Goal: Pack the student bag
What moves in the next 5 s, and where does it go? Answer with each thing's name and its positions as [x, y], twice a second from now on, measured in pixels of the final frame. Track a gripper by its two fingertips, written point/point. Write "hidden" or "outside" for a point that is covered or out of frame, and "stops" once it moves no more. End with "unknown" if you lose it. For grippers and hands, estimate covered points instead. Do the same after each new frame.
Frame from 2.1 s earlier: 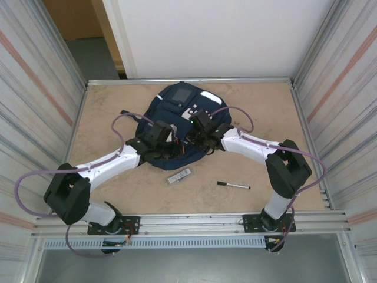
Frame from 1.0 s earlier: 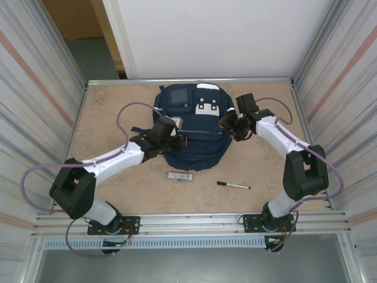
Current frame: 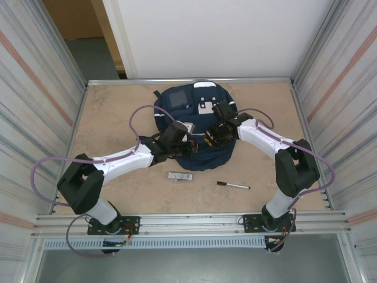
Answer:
navy blue backpack: [196, 123] [195, 122] [194, 122] [193, 122] [193, 121] [194, 121] [188, 123] [186, 124] stops
left gripper: [197, 147]/[197, 150] [183, 141]/[183, 143] [178, 141]/[176, 145] [188, 151]/[182, 159] [197, 140]/[193, 146] [195, 131]/[193, 134] [183, 120]/[182, 122] [178, 119]/[177, 121] [177, 119]/[176, 121] stops
right gripper: [205, 139]/[210, 144] [207, 134]/[210, 138] [206, 132]/[208, 135] [206, 132]/[208, 134] [207, 132]/[209, 135] [216, 127]/[217, 131] [205, 146]/[206, 150] [190, 184]/[196, 175] [187, 189]/[190, 179] [188, 191]/[189, 180] [190, 192]/[191, 180]

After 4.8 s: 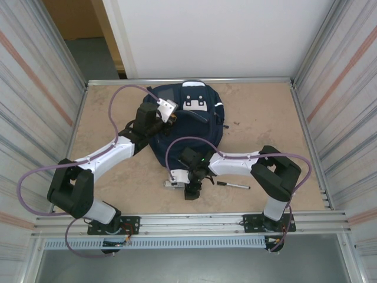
small clear plastic case: [177, 184] [180, 175] [183, 166] [191, 144] [194, 131] [193, 131] [192, 135] [193, 132] [193, 129] stops
left gripper: [175, 119]/[174, 120] [174, 120]/[173, 122] [173, 121]/[172, 123] [178, 124]/[177, 126] [181, 125]/[180, 127] stops
right gripper: [189, 195]/[190, 183] [192, 187]/[193, 176] [195, 178]/[197, 169] [197, 156]/[202, 149] [197, 143]/[203, 136] [199, 144]/[203, 136] [199, 146]/[202, 137] [197, 142]/[201, 133] [204, 135]/[207, 136] [201, 141]/[203, 144] [199, 138]/[201, 141]

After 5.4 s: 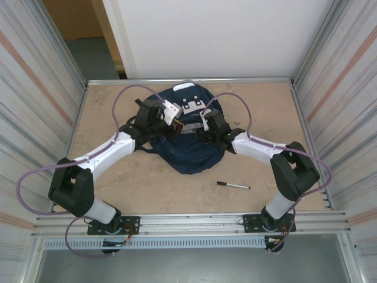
small clear plastic case: [191, 128] [191, 126] [192, 126] hidden hidden [187, 122] [186, 123] [186, 123] [187, 124] hidden hidden
white marker with black cap: [233, 185] [233, 185] [233, 185] [233, 185] [233, 185] [233, 185] [233, 185] [234, 184] [222, 158] [200, 132] hidden
right gripper: [197, 133]/[199, 136] [198, 127]/[199, 130] [199, 131]/[200, 134] [192, 123]/[193, 125] [195, 124]/[196, 126] [211, 144]/[218, 152] [226, 170]/[240, 186] [230, 177]/[239, 189] [220, 156]/[224, 162] [200, 130]/[202, 134] [193, 126]/[195, 130]

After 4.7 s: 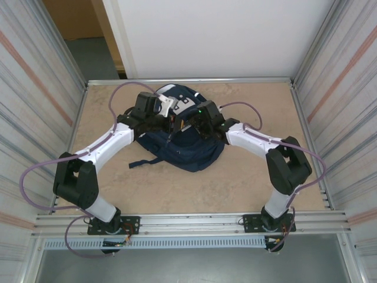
left gripper: [183, 123]/[182, 126] [176, 130]/[176, 133] [170, 136]/[171, 140] [171, 138]/[170, 141] [172, 139]/[170, 142] [174, 140]/[173, 143] [176, 138]/[174, 141] [172, 137]/[169, 141] [168, 135]/[165, 141] [164, 134]/[161, 141] [159, 140]/[152, 152]
right gripper: [191, 123]/[194, 126] [194, 129]/[195, 132] [196, 134]/[196, 139] [183, 145]/[184, 149] [174, 153]/[175, 158] [168, 159]/[171, 165] [161, 152]/[164, 157] [170, 153]/[173, 158] [180, 154]/[182, 158] [189, 156]/[191, 159] [171, 158]/[173, 162]

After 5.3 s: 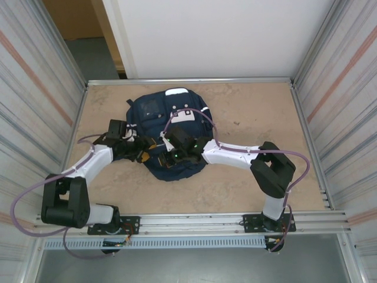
navy blue backpack: [170, 132] [169, 133] [171, 131] [175, 130] [172, 132] [171, 135] [175, 135] [193, 141] [198, 143] stops
left gripper: [156, 144]/[147, 158] [151, 150]/[147, 156] [144, 138]/[139, 145] [142, 132]/[135, 142] [148, 148]/[141, 157] [150, 151]/[147, 155] [157, 152]/[155, 155] [186, 158]/[181, 164] [176, 155]/[171, 163] [154, 150]/[151, 157] [137, 144]/[136, 151]
right gripper: [160, 159]/[162, 163] [166, 159]/[168, 162] [187, 156]/[188, 160] [175, 160]/[176, 164] [165, 163]/[167, 166] [171, 163]/[174, 167] [192, 155]/[195, 160] [230, 130]/[230, 136] [241, 127]/[241, 134] [246, 132]/[245, 139] [249, 135]/[249, 141]

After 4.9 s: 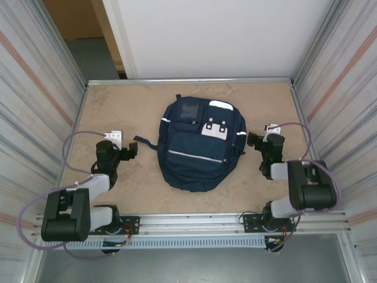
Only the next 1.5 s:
left gripper: [136, 146]/[135, 153] [140, 139]/[138, 146] stops

